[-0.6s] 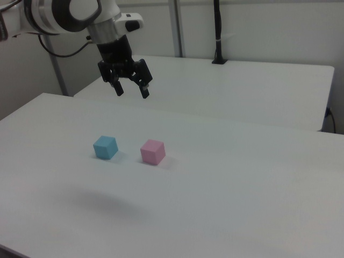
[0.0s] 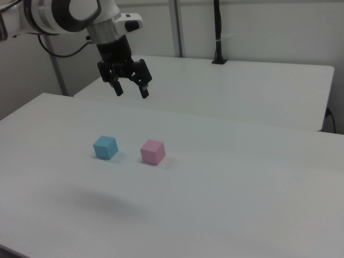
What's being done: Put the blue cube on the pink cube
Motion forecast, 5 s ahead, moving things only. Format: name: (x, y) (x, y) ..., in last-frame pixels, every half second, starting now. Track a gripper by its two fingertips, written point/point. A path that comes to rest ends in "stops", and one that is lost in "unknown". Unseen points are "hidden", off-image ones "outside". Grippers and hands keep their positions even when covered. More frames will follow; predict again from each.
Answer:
blue cube: (106, 147) (106, 147) (106, 147) (106, 147) (106, 147) (106, 147) (106, 147) (106, 147) (106, 147) (106, 146) (113, 135)
gripper: (146, 97)/(122, 95) (146, 97)/(122, 95) (146, 97)/(122, 95) (144, 97)/(120, 94) (139, 110)/(110, 110) (117, 124)/(91, 121) (114, 138)/(93, 133) (112, 150)/(93, 145) (108, 147)/(90, 142) (110, 147)/(93, 144) (110, 148)/(99, 146)

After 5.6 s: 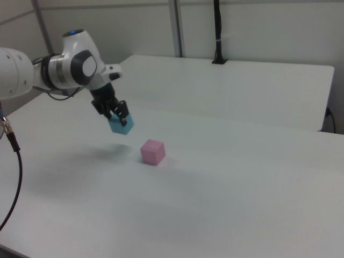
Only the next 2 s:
blue cube: (121, 123) (133, 127) (143, 131) (145, 134) (148, 138)
gripper: (124, 125)/(113, 124) (143, 126)/(130, 126) (148, 133)/(135, 133) (152, 141)/(140, 140) (157, 136)/(138, 134)

